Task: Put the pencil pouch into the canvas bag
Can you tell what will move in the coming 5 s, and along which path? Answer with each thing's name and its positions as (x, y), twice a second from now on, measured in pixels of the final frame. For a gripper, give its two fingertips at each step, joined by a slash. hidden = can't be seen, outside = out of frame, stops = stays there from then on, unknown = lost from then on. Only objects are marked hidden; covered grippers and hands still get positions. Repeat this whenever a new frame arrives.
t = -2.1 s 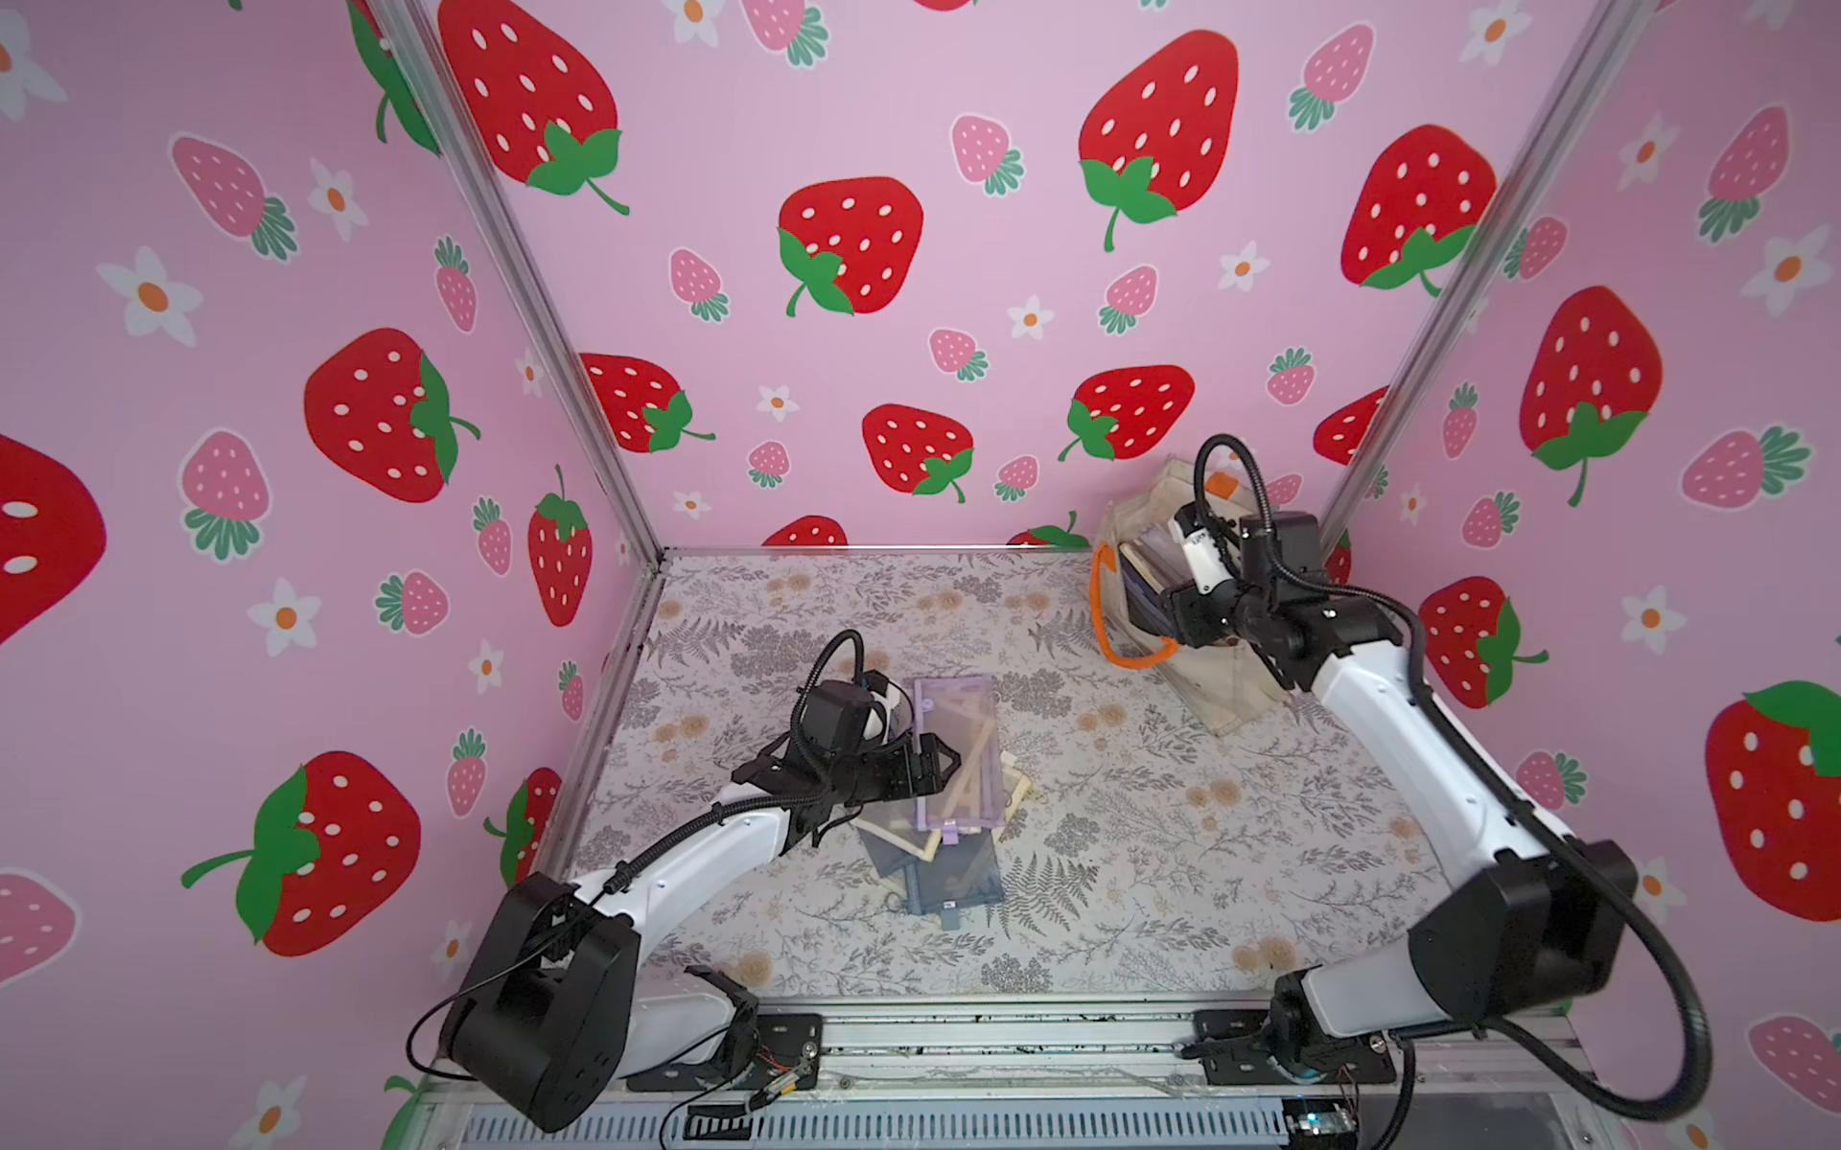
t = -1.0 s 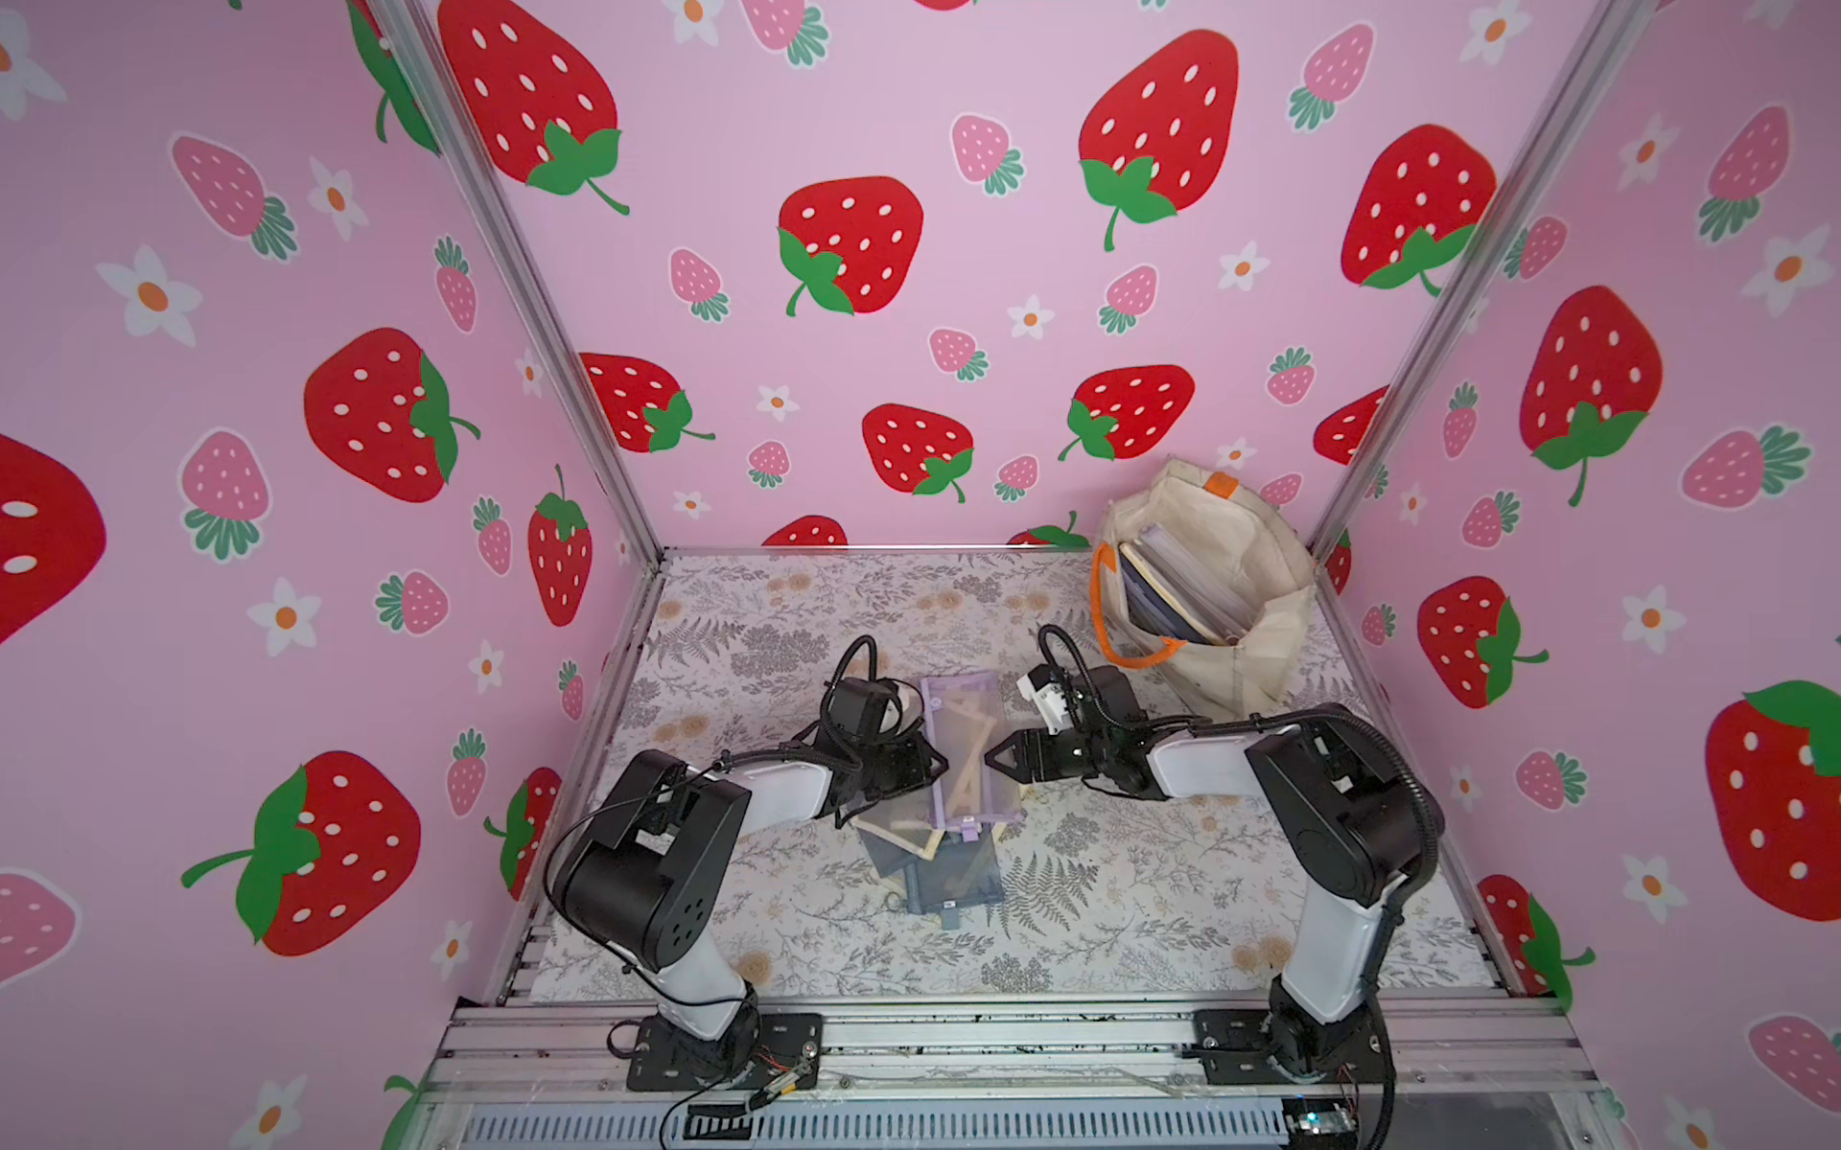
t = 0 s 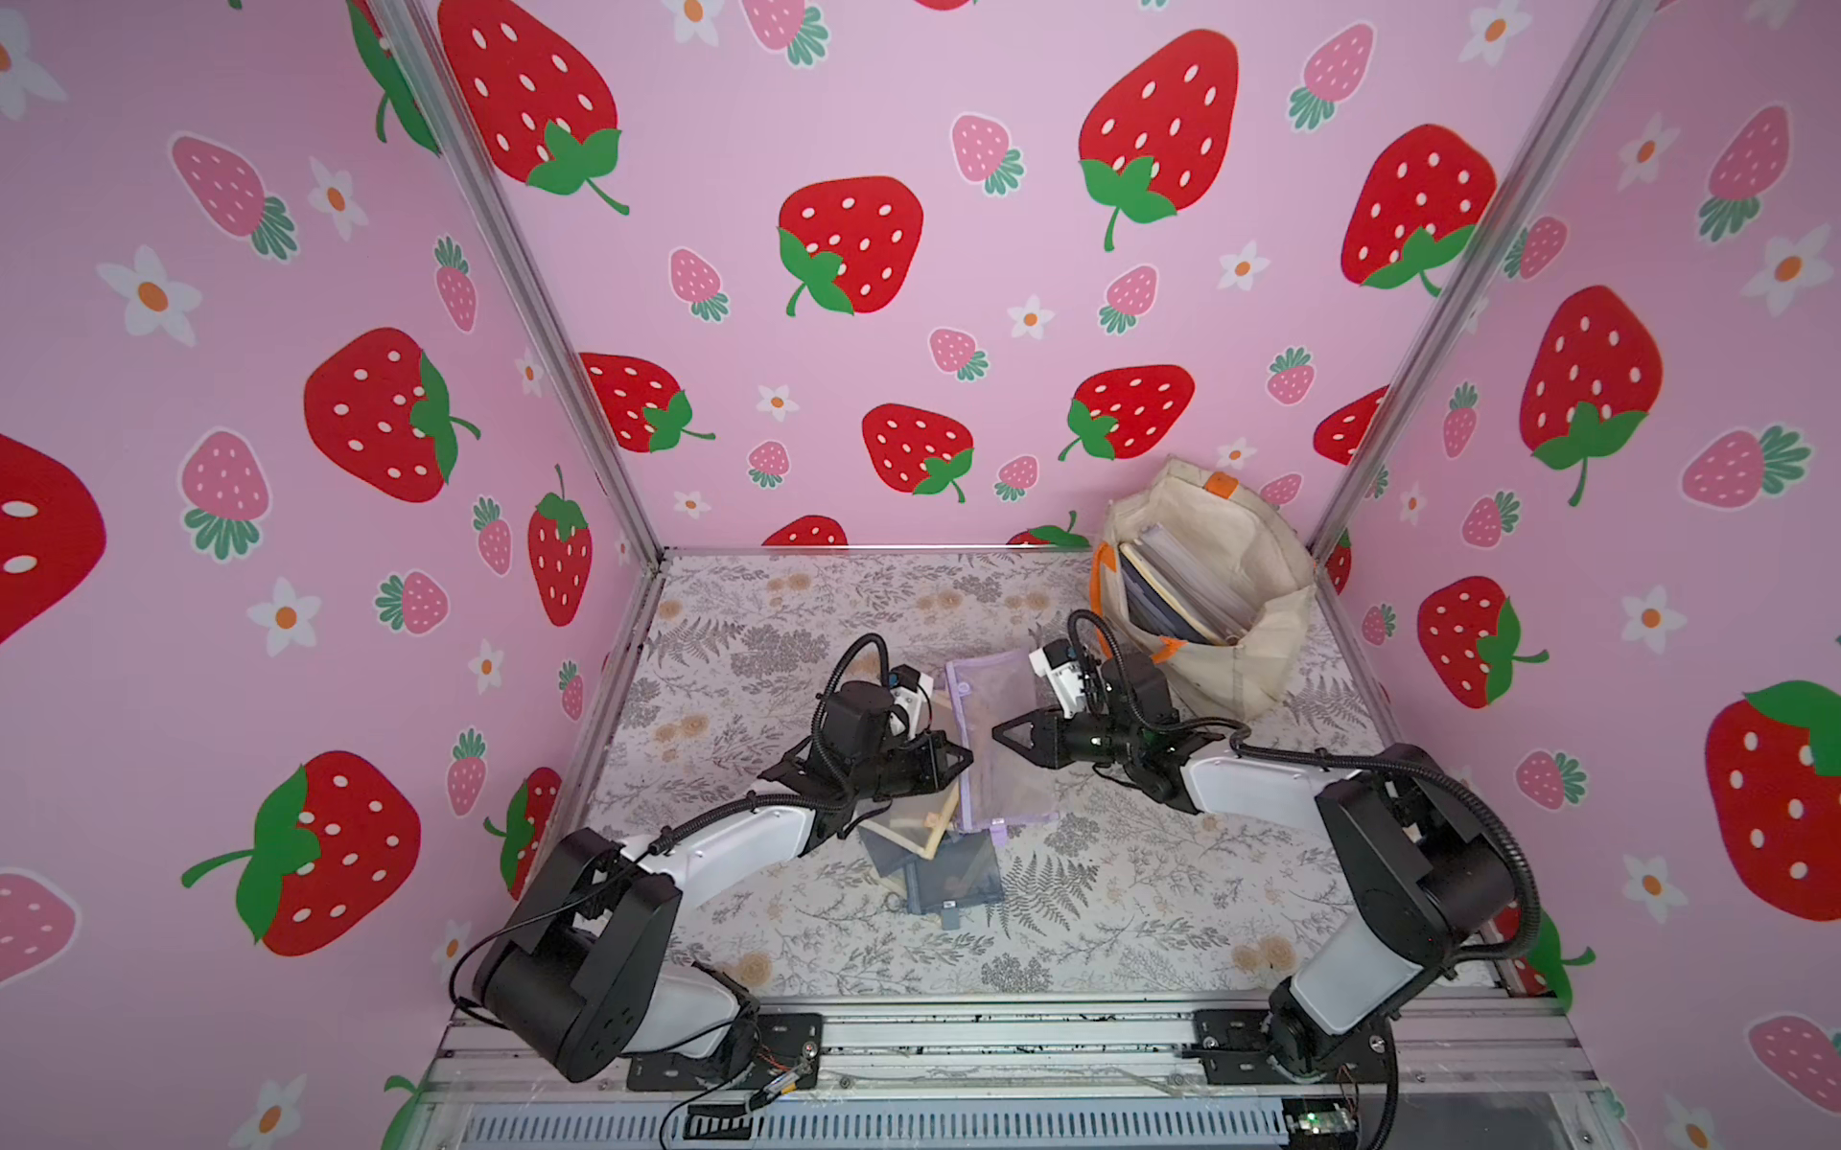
purple mesh pouch: (1004, 739) (1018, 710) (1107, 621) (1197, 532) (1197, 547) (1197, 563) (1195, 571) stops
robot's left gripper: (970, 759)/(972, 759) (946, 764)/(977, 762) (926, 772)/(970, 770) (937, 778)/(981, 777) (942, 784)/(984, 782) (945, 784)/(987, 781) (947, 783)/(989, 779) (948, 781)/(990, 778) (948, 782)/(989, 778) (947, 783)/(989, 779) (925, 782)/(971, 778)
robot's right gripper: (992, 733)/(999, 732) (1007, 709)/(1009, 708) (1113, 548)/(1115, 546) (1187, 507)/(1189, 505) (1199, 512)/(1202, 510) (1199, 543)/(1202, 541) (1197, 557)/(1199, 555) (1198, 572)/(1201, 571) (1185, 574)/(1201, 567) (1184, 578)/(1187, 578) (1172, 581)/(1206, 569)

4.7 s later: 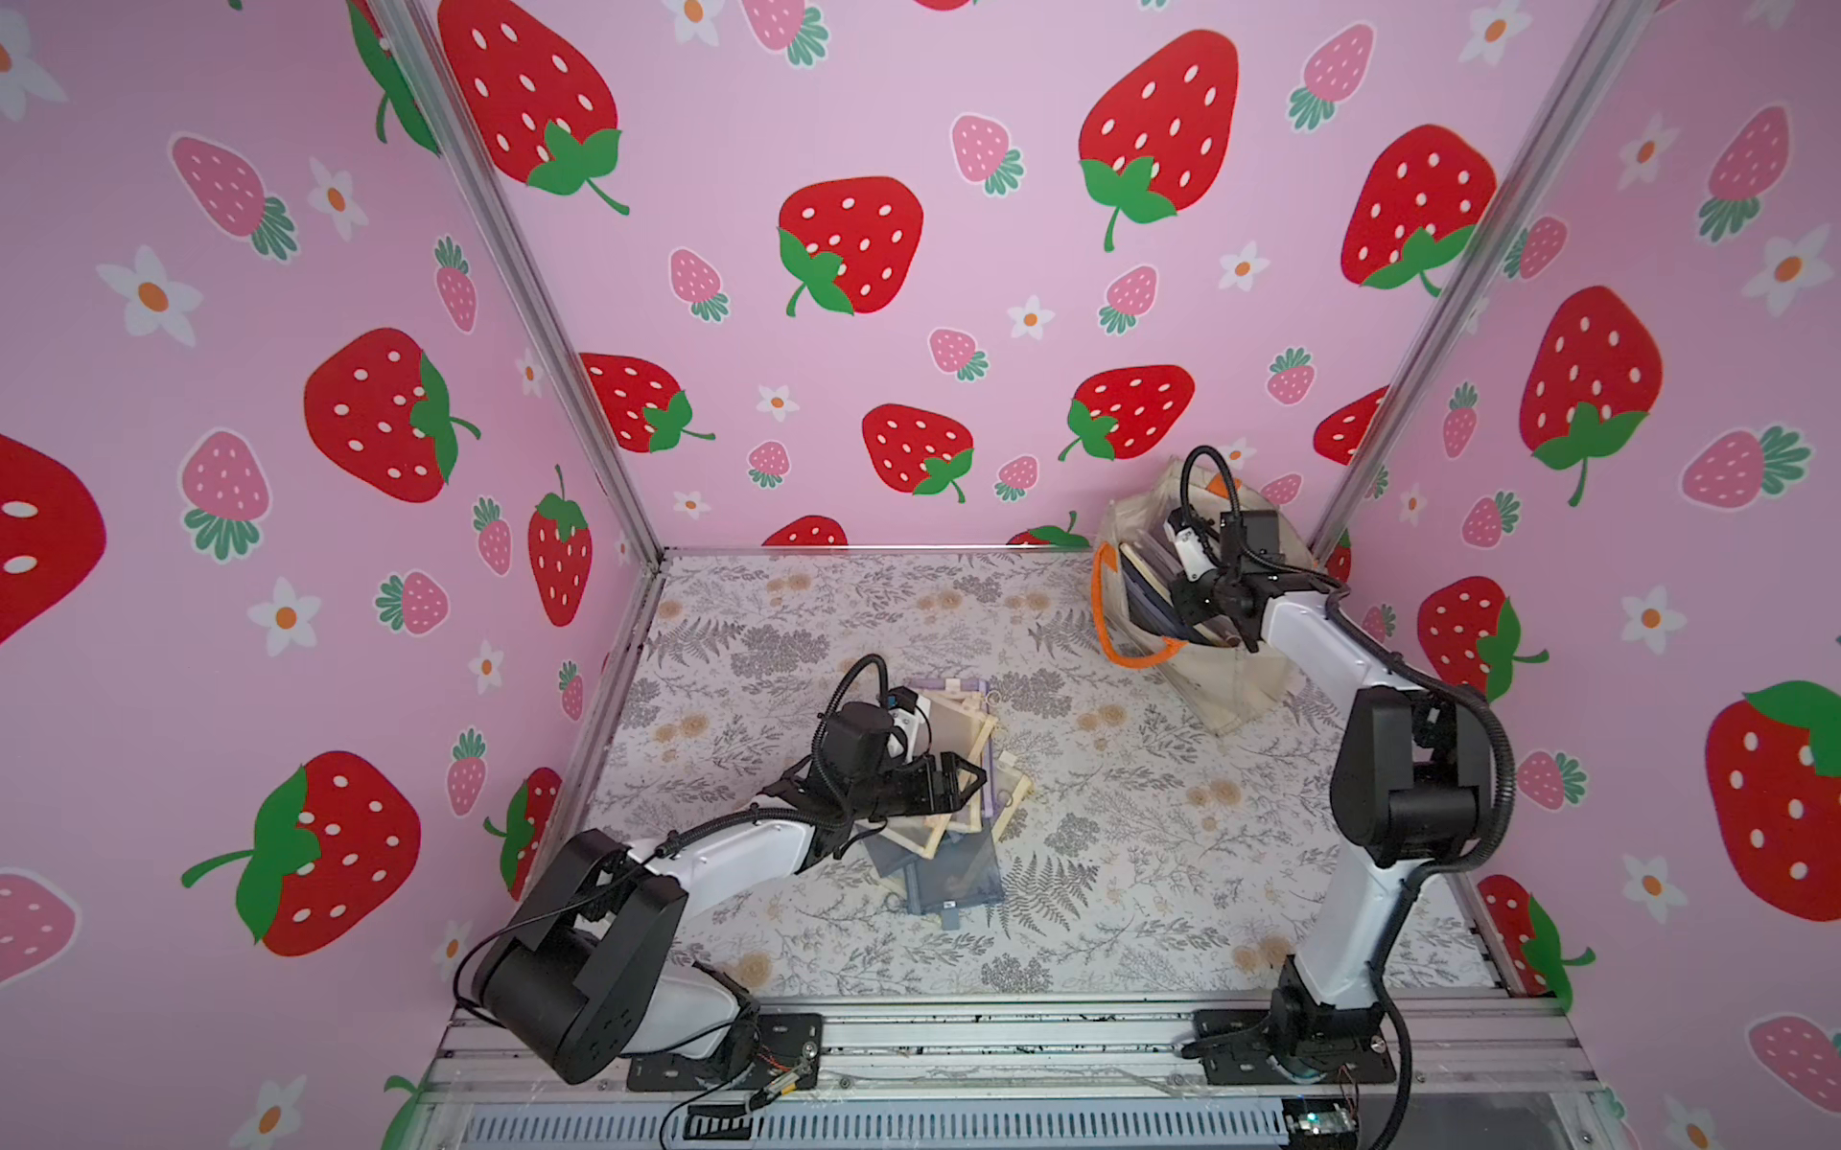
cream mesh pouch: (926, 770) (926, 770) (933, 772) (942, 773) (953, 773) (953, 771) (965, 763) (982, 754) (998, 745) stops
robot's left gripper: (943, 782)/(985, 778) (902, 776)/(950, 771) (874, 777)/(920, 767) (903, 790)/(936, 783) (929, 795)/(954, 790) (953, 797)/(955, 796) (975, 773)/(976, 773) (1004, 777)/(1005, 778) stops
robot's right gripper: (1179, 587)/(1186, 584) (1170, 567)/(1217, 552) (1020, 783)/(1055, 766) (972, 782)/(1001, 772) (967, 777)/(995, 768) (974, 783)/(1001, 775) (1004, 742)/(1027, 734) (1011, 729)/(1028, 721) (1022, 732)/(1039, 722) (1010, 730)/(1020, 721) (1013, 720)/(1016, 710)

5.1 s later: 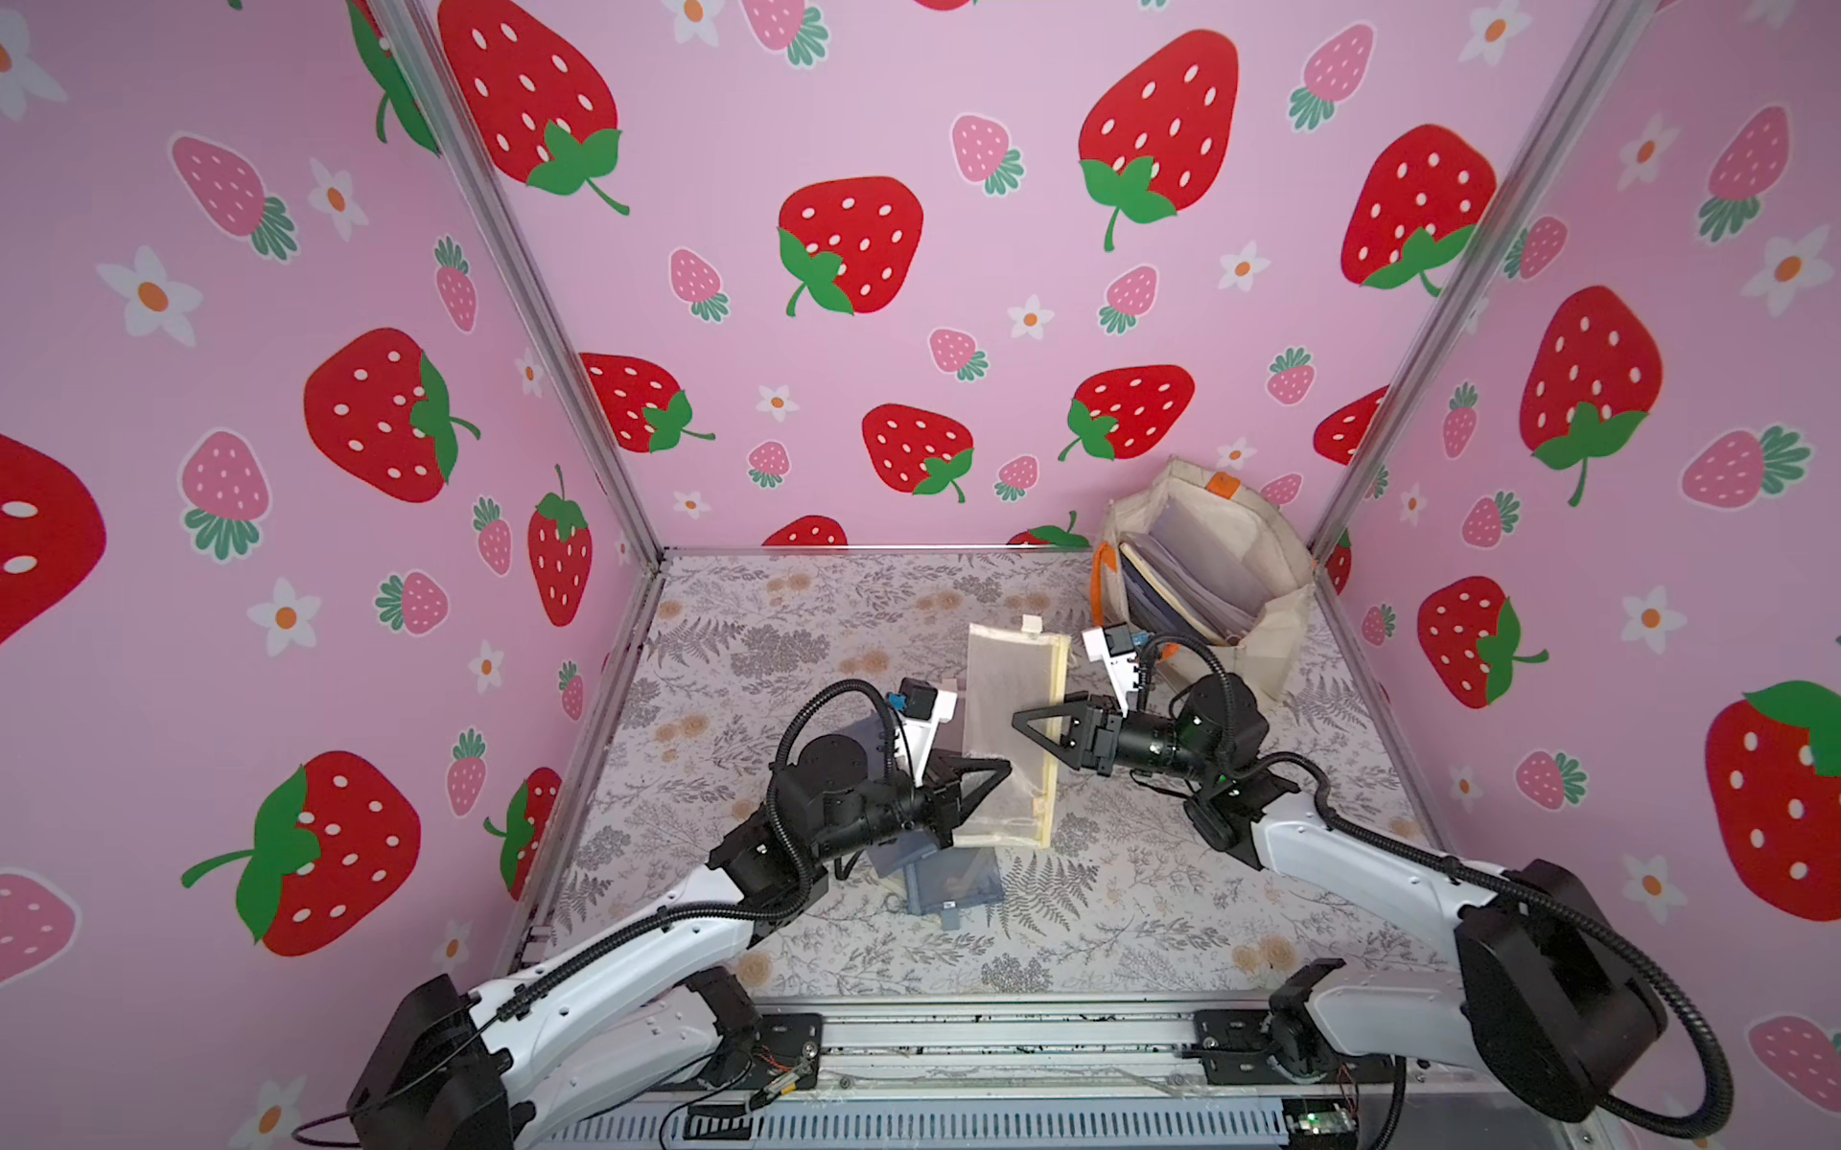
cream mesh pouch: (1010, 736) (1030, 715) (1116, 584) (1177, 540) (1200, 555) (1199, 566) stops
robot's left gripper: (1008, 766)/(1009, 767) (979, 758)/(1008, 774) (936, 775)/(988, 788) (926, 780)/(976, 794) (925, 765)/(973, 780) (928, 768)/(976, 783) (929, 767)/(977, 780) (929, 768)/(977, 781) (917, 777)/(966, 785) (875, 786)/(931, 781) (868, 790)/(911, 780)
robot's right gripper: (1013, 718)/(1015, 711) (1026, 714)/(1027, 713) (1113, 569)/(1116, 567) (1172, 508)/(1175, 505) (1213, 516)/(1215, 514) (1208, 565)/(1210, 563) (1190, 557)/(1192, 556) (1181, 577)/(1200, 565) (1172, 573)/(1208, 554) (1179, 545)/(1240, 520) (1087, 689)/(1135, 669)

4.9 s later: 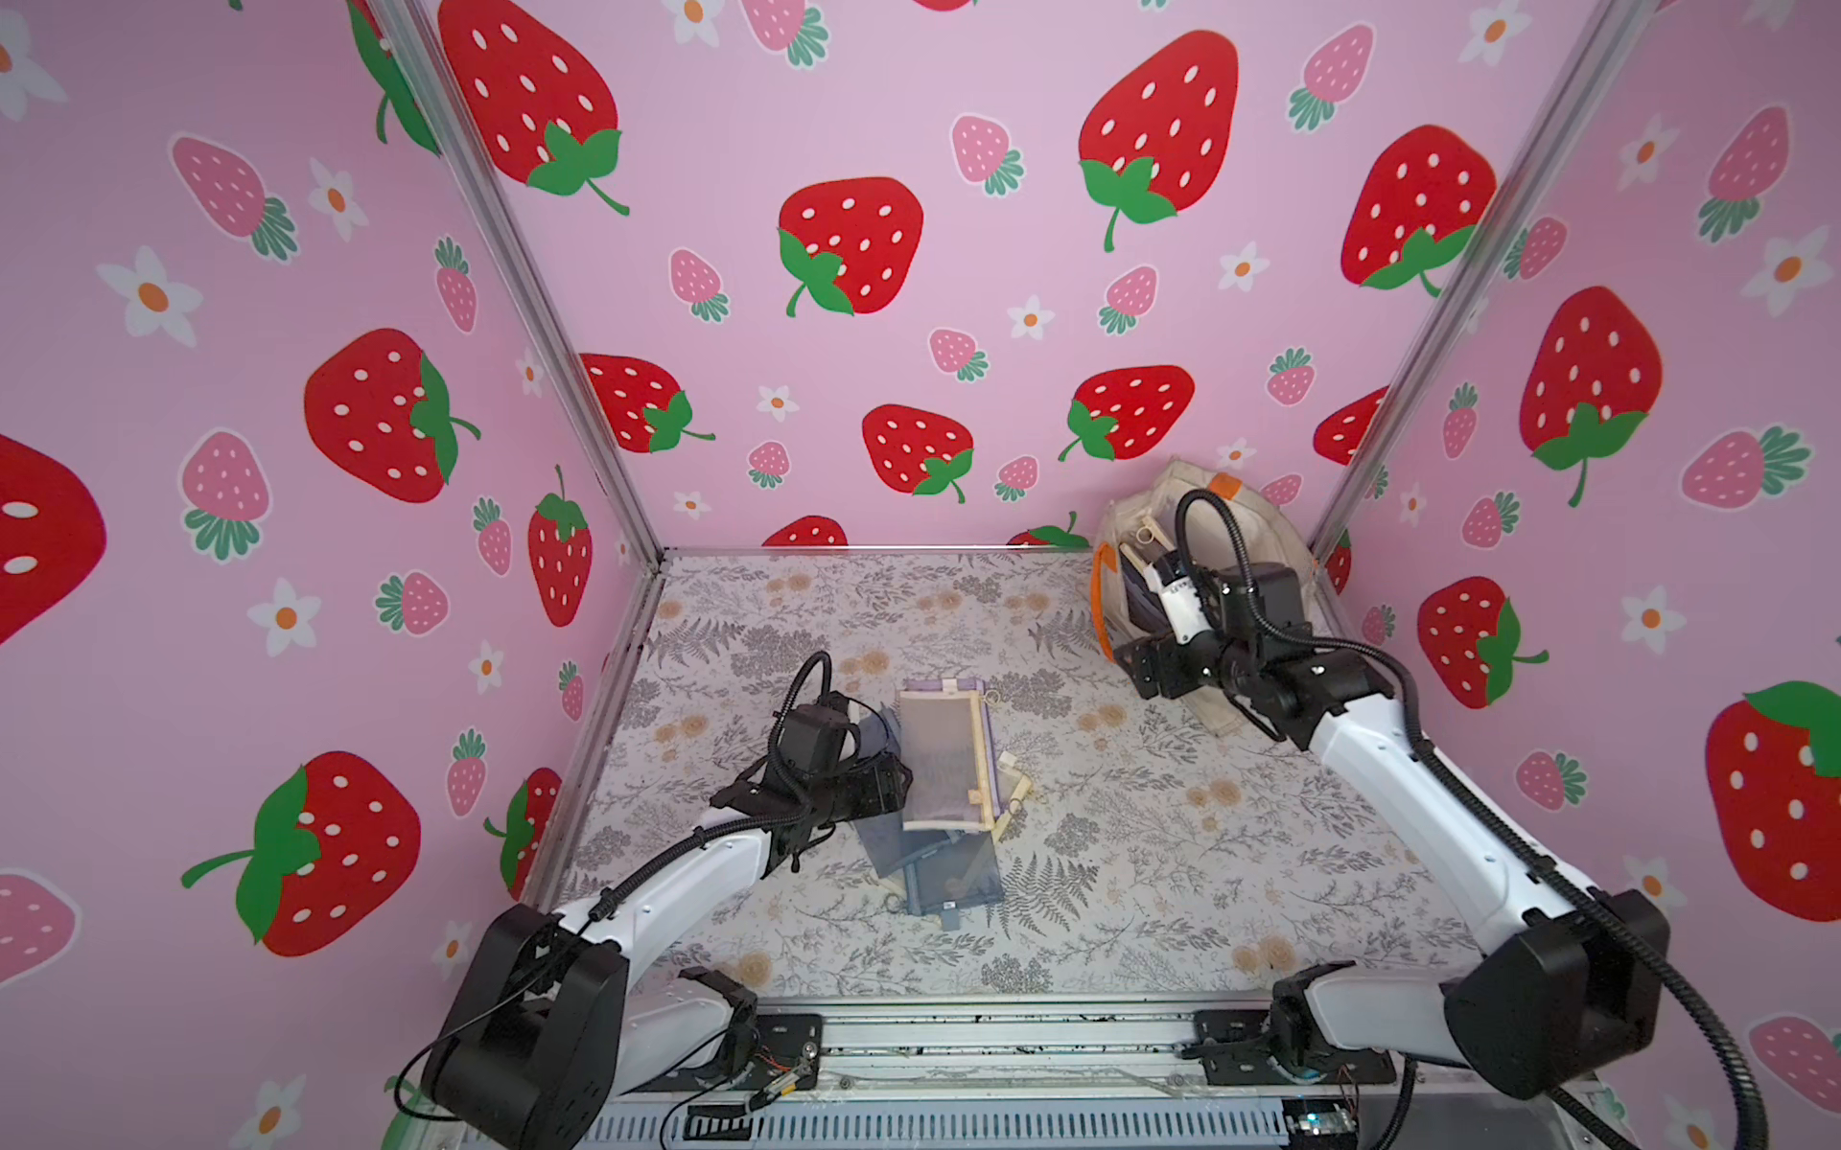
robot's left gripper: (863, 786)/(910, 777) (891, 792)/(920, 783) (910, 794)/(929, 788) (925, 794)/(926, 794) (925, 779)/(925, 779) (921, 801)/(922, 801) stops
robot's right gripper: (1115, 654)/(1168, 632) (1001, 766)/(1036, 755) (969, 767)/(994, 760) (965, 770)/(988, 764) (970, 754)/(996, 744) (970, 773)/(997, 765) (972, 777)/(999, 770) (971, 772)/(999, 763) (976, 778)/(1005, 768) (965, 770)/(993, 760) (953, 768)/(978, 761)

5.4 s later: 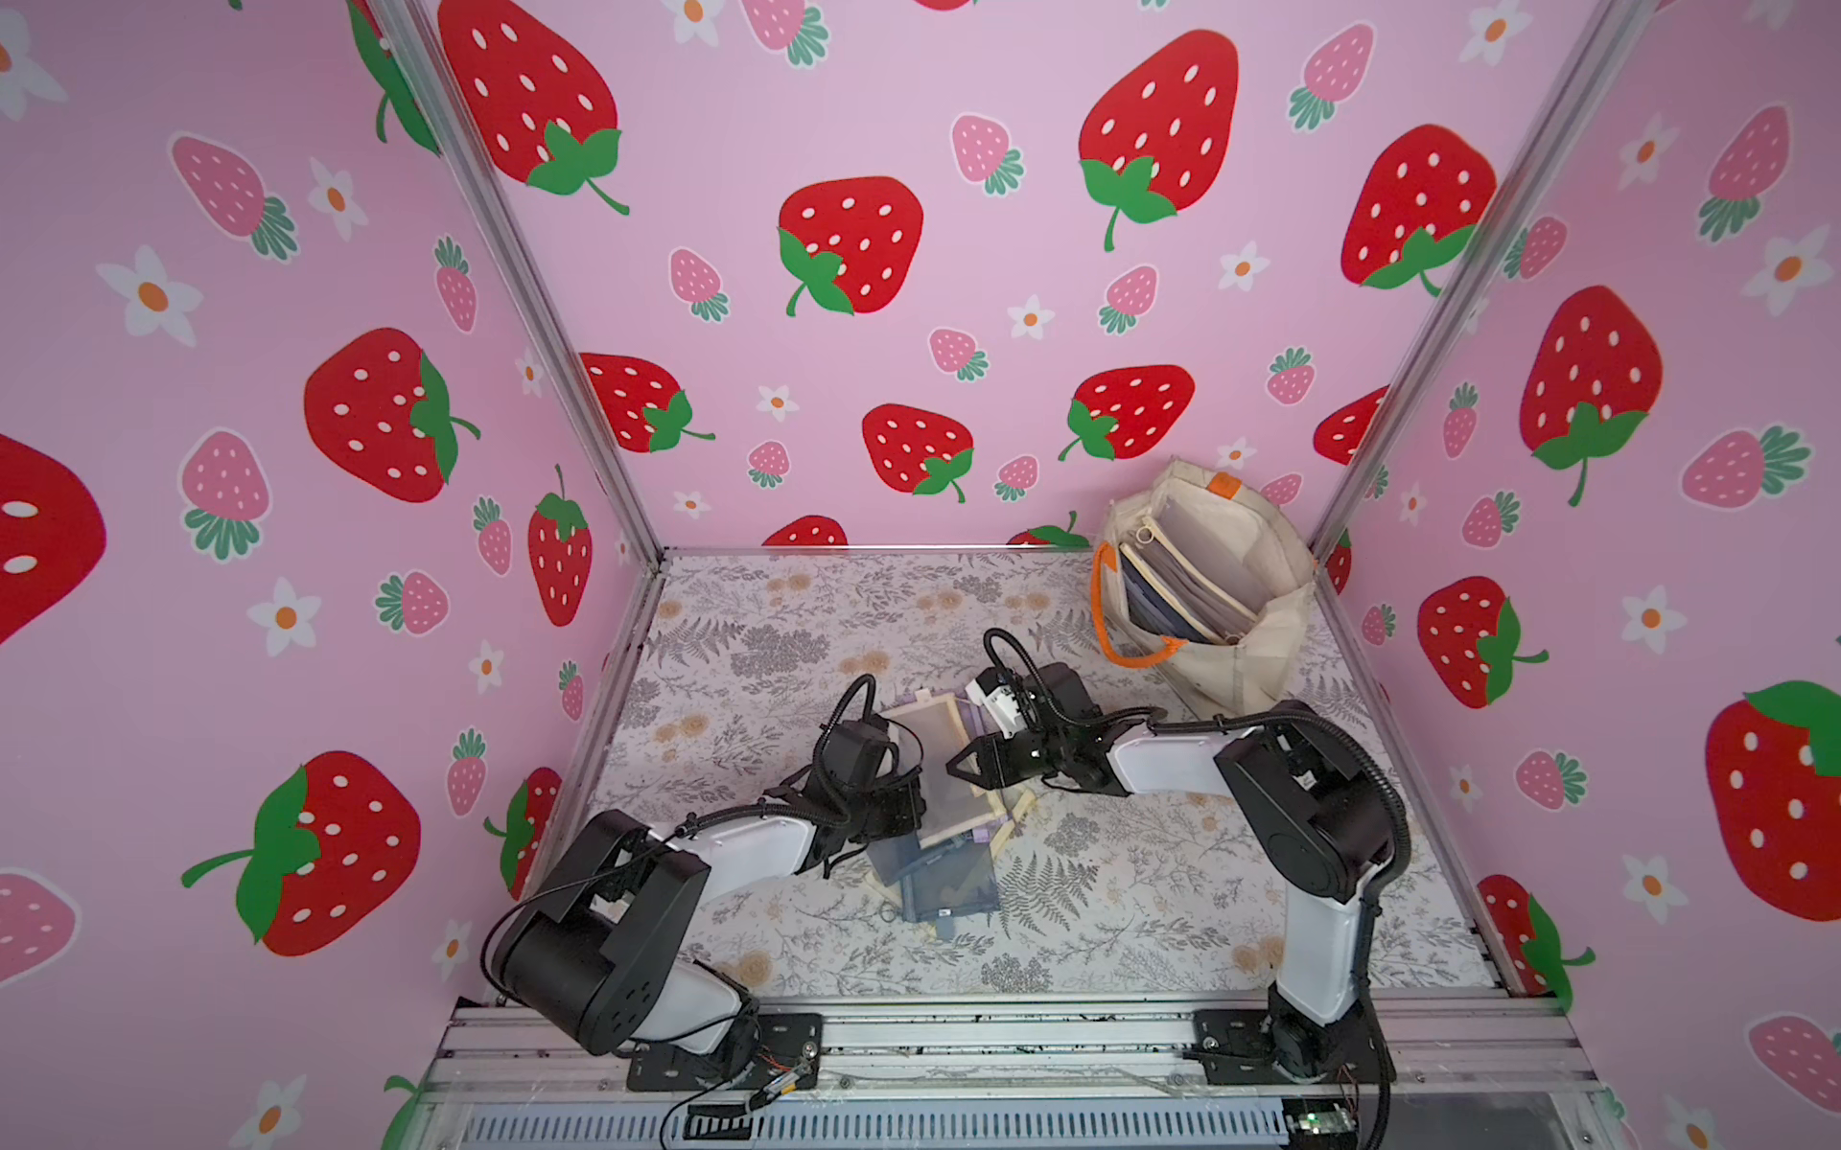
cream mesh pouch: (941, 765) (965, 707) (1076, 594) (1191, 513) (1199, 560) stops
robot's left gripper: (923, 807)/(925, 807) (902, 799)/(941, 792) (888, 801)/(943, 793) (903, 799)/(956, 791) (909, 786)/(959, 777) (910, 782)/(959, 773) (909, 783)/(958, 774) (909, 779)/(957, 770) (899, 785)/(948, 775) (880, 800)/(925, 790) (892, 804)/(926, 793)
robot's right gripper: (946, 770)/(960, 766) (969, 741)/(971, 740) (1064, 614)/(1067, 611) (1201, 525)/(1204, 522) (1208, 555)/(1211, 552) (1203, 594)/(1205, 592) (1185, 590)/(1212, 565) (1169, 589)/(1181, 580) (1189, 594)/(1213, 582) (1067, 652)/(1107, 627) (994, 756)/(1026, 746)

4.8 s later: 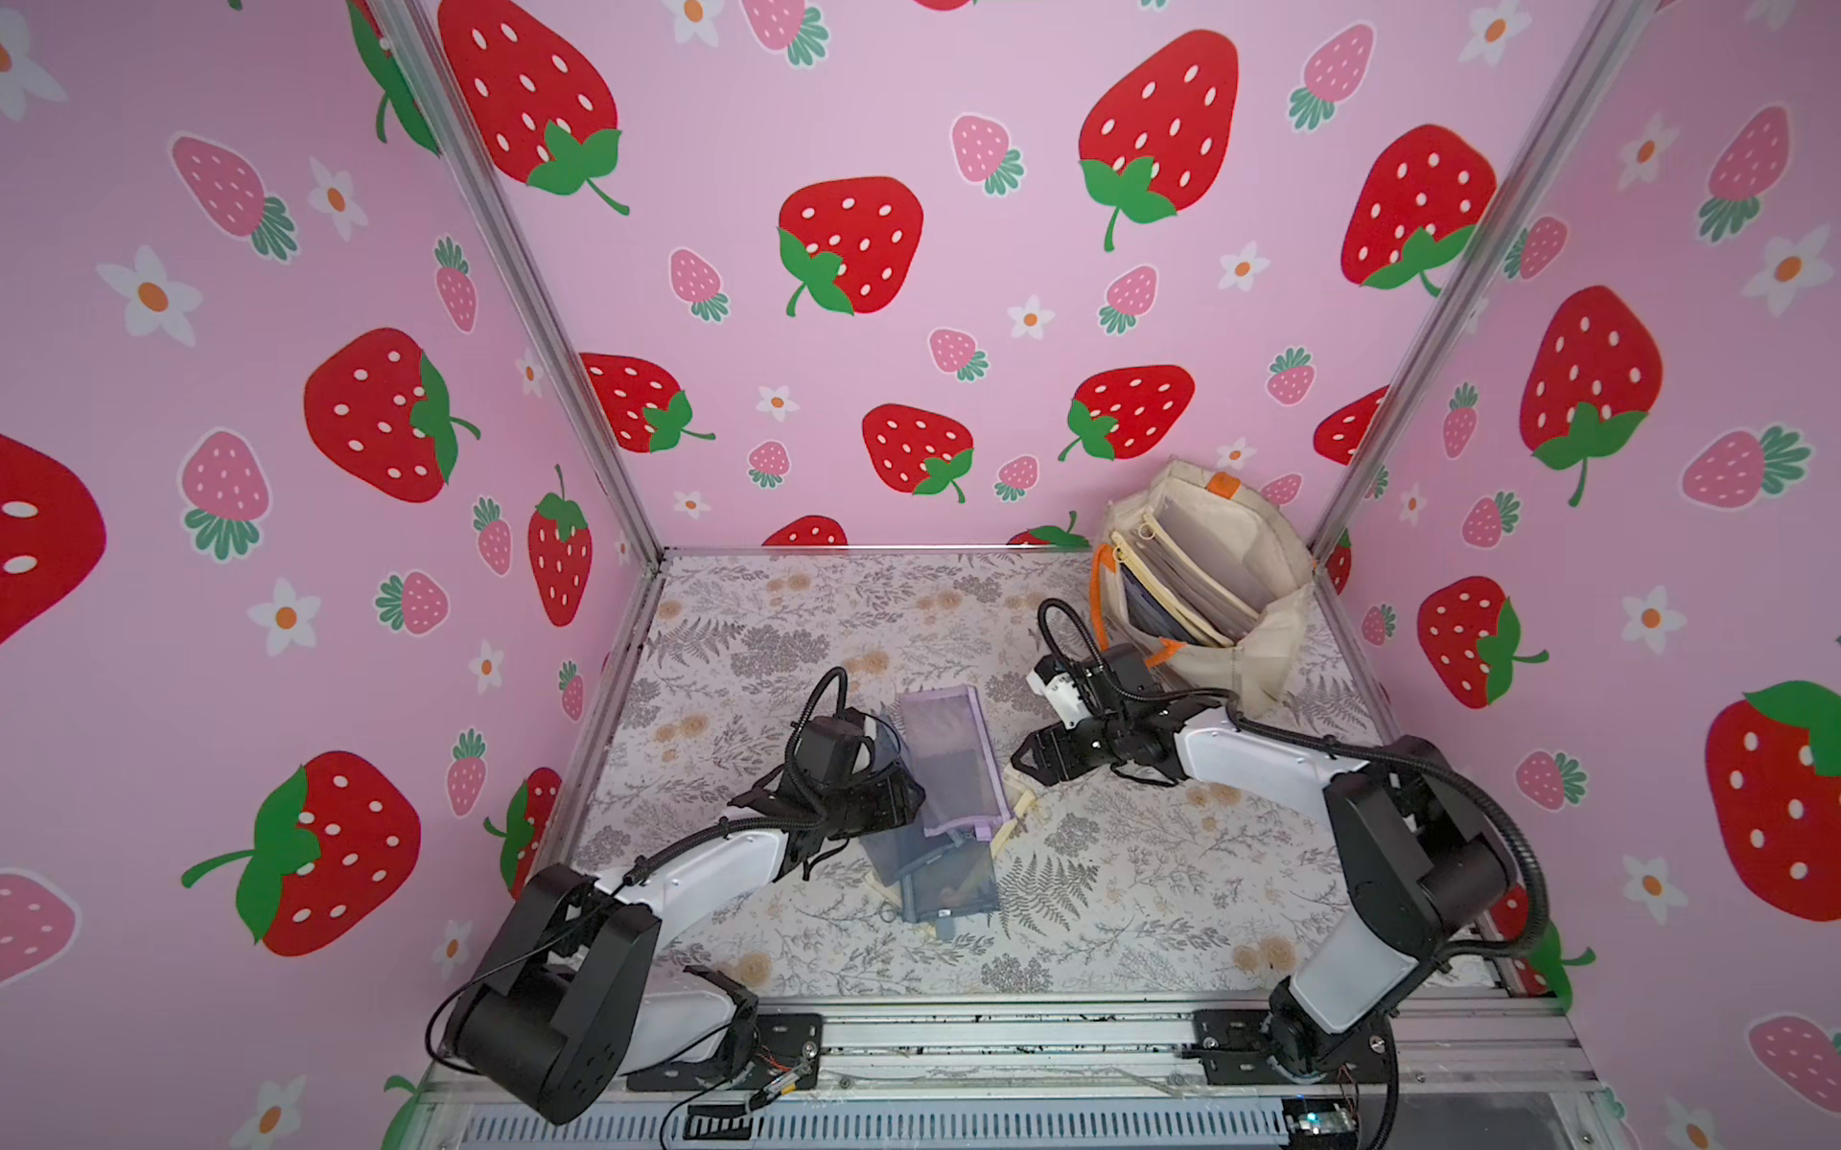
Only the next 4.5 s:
purple mesh pouch: (946, 762) (946, 762) (944, 762) (931, 754) (936, 735) (969, 731) (990, 731) (993, 721) (1005, 710) (1031, 673)
robot's left gripper: (885, 804)/(923, 794) (916, 792)/(937, 784) (934, 787)/(935, 787) (925, 767)/(926, 766) (930, 751)/(932, 751) (963, 760)/(964, 760) (989, 765)/(990, 766) (987, 757)/(987, 758) (974, 746)/(975, 747) (924, 736)/(978, 758)
robot's right gripper: (1013, 761)/(1047, 747) (964, 765)/(992, 757) (959, 770)/(985, 763) (979, 731)/(1007, 722) (982, 726)/(1004, 722) (991, 708)/(1002, 703) (997, 704)/(995, 693) (998, 703)/(994, 693) (1005, 698)/(1004, 693) (1025, 667)/(1026, 666)

